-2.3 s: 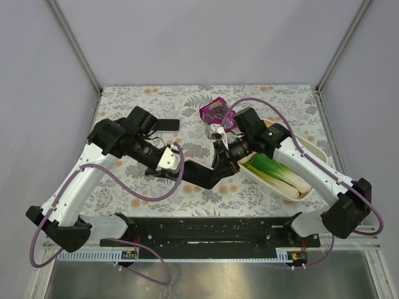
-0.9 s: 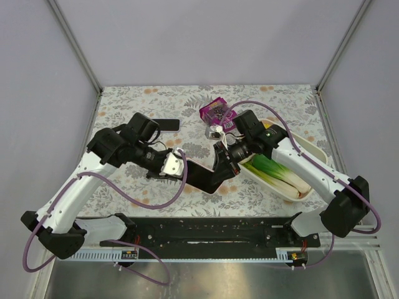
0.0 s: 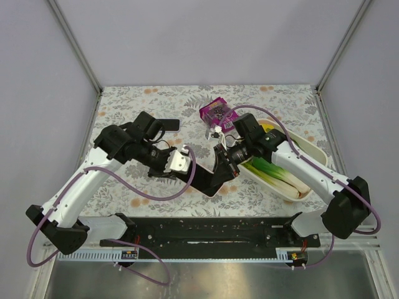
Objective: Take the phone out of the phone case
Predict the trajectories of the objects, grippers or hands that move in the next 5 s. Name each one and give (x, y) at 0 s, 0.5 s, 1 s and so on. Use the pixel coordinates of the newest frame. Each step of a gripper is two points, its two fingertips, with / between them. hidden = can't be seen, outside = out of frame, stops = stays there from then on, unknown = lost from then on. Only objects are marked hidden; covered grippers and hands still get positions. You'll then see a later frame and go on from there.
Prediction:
black phone: (200, 178) (200, 171) (197, 172) (194, 170) (194, 168) (195, 170) (197, 172) (198, 168) (196, 168) (196, 169) (196, 174)
pink phone case: (200, 178) (200, 171) (197, 172) (195, 169) (194, 167) (196, 169) (198, 171) (198, 167) (197, 166) (196, 168) (197, 173)
left gripper: (185, 176)/(189, 167) (182, 172)/(184, 163) (186, 171)/(190, 151) (195, 158)/(194, 140) (197, 153)/(195, 145) (196, 155)/(195, 151) (195, 158)/(195, 154) (194, 154)/(195, 151) (193, 153)/(193, 150) (190, 154)/(191, 151) (187, 159)/(186, 153)
right gripper: (211, 185)/(214, 179) (211, 183)/(214, 177) (207, 183)/(211, 177) (205, 179)/(208, 174) (204, 177)/(208, 172) (206, 178)/(210, 173) (208, 180)/(212, 174) (210, 175)/(213, 170) (209, 174)/(212, 169) (208, 175)/(211, 170) (207, 179)/(210, 173)

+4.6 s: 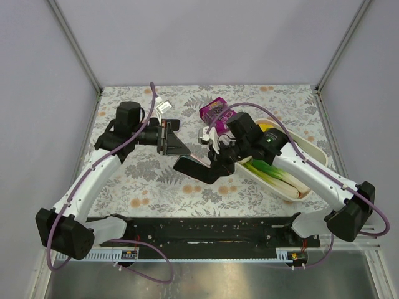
black phone: (196, 169) (196, 176) (194, 170) (192, 167) (193, 167) (193, 164) (193, 164) (194, 159) stops
pink phone case: (196, 168) (197, 174) (195, 168) (193, 164) (194, 165) (193, 162) (194, 161) (195, 157) stops
left gripper: (190, 154)/(190, 151) (186, 161)/(185, 153) (176, 169)/(180, 153) (175, 168)/(178, 150) (175, 170)/(182, 148) (175, 165)/(178, 148) (172, 164)/(172, 151) (164, 154)/(160, 149) (175, 163)/(176, 146) (178, 163)/(178, 145) (179, 165)/(179, 146)
right gripper: (208, 176)/(211, 171) (207, 179)/(210, 174) (205, 174)/(208, 169) (204, 171)/(208, 165) (204, 172)/(208, 166) (203, 169)/(208, 164) (203, 168)/(208, 163) (204, 165)/(208, 160) stops

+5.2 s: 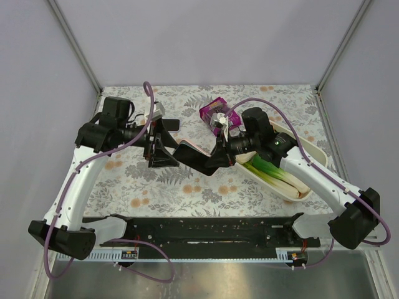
black phone: (195, 159) (196, 161) (195, 162) (195, 163) (192, 161) (193, 162) (198, 167) (201, 169) (203, 169) (202, 170) (198, 174)
pink phone case: (196, 157) (196, 158) (196, 159) (196, 161) (194, 158) (194, 159) (199, 164) (202, 166) (204, 167) (204, 167) (206, 169)
left gripper: (179, 166)/(179, 146) (182, 168)/(181, 148) (184, 165)/(183, 151) (185, 161)/(185, 154) (186, 161)/(187, 154) (188, 163)/(190, 157) (192, 167)/(194, 161) (195, 168)/(197, 162) (197, 168)/(198, 162) (196, 169)/(198, 163) (192, 173)/(194, 168)

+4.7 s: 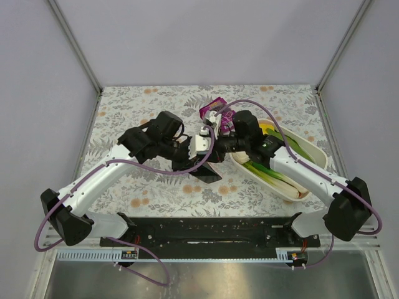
black phone: (201, 171) (195, 176) (185, 181) (184, 181) (184, 181) (184, 182) (186, 183) (189, 180) (189, 180) (186, 184) (186, 186)
pink phone case: (204, 168) (208, 171) (209, 172) (208, 180) (210, 182) stops
left gripper: (196, 169)/(198, 164) (188, 176)/(190, 171) (178, 182)/(180, 177) (178, 183)/(180, 178) (178, 183)/(180, 178) (178, 183)/(182, 178) (180, 180)/(186, 177) (185, 175)/(190, 171) (184, 175)/(189, 171) (181, 178)/(187, 175) (180, 178)/(185, 175)
right gripper: (205, 161)/(204, 156) (201, 159)/(202, 156) (205, 160)/(206, 156) (207, 167)/(208, 164) (209, 167)/(211, 163) (211, 167)/(213, 163) (214, 164)/(214, 157) (219, 160)/(217, 152) (218, 158)/(217, 150) stops

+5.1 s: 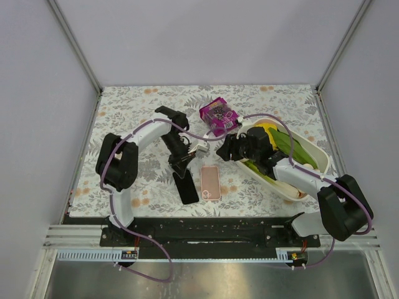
phone in lilac case: hidden (165, 125) (165, 125) (165, 125) (165, 125) (165, 125) (165, 125) (165, 125) (164, 125) (162, 128) (151, 136)
left gripper: (180, 178)/(185, 175) (182, 178)/(187, 175) (184, 176)/(188, 172) (184, 175)/(189, 169) (181, 166)/(190, 156) (167, 141)/(181, 129) (158, 123)/(167, 121) (161, 119)/(170, 114) (162, 119)/(172, 114) (163, 124)/(174, 120) (158, 142)/(171, 137)
right gripper: (218, 156)/(217, 150) (218, 156)/(217, 150) (220, 156)/(219, 150) (221, 156)/(220, 149) (223, 157)/(220, 150) (227, 161)/(219, 149) stops

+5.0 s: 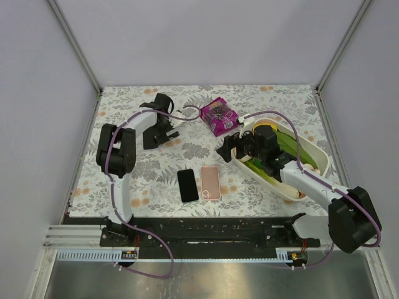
phone in lilac case: (151, 136) (150, 136) (150, 136) (149, 136) (149, 136) (149, 137) (149, 138) (150, 140) (155, 144) (159, 151) (161, 160)
left gripper: (158, 142)/(171, 137) (153, 141)/(168, 137) (148, 141)/(165, 137) (142, 140)/(162, 137) (137, 139)/(160, 136) (136, 141)/(158, 139) (137, 143)/(157, 143) (139, 146)/(157, 146) (148, 148)/(160, 149) (154, 152)/(163, 154) (157, 158)/(165, 161)
right gripper: (227, 162)/(216, 150) (227, 162)/(216, 151) (227, 163)/(216, 151) (226, 163)/(215, 152) (226, 163)/(215, 152) (226, 163)/(215, 152) (226, 163)/(215, 152) (225, 163)/(214, 153) (216, 163)/(205, 156) (211, 164)/(200, 159) (212, 165)/(201, 160)

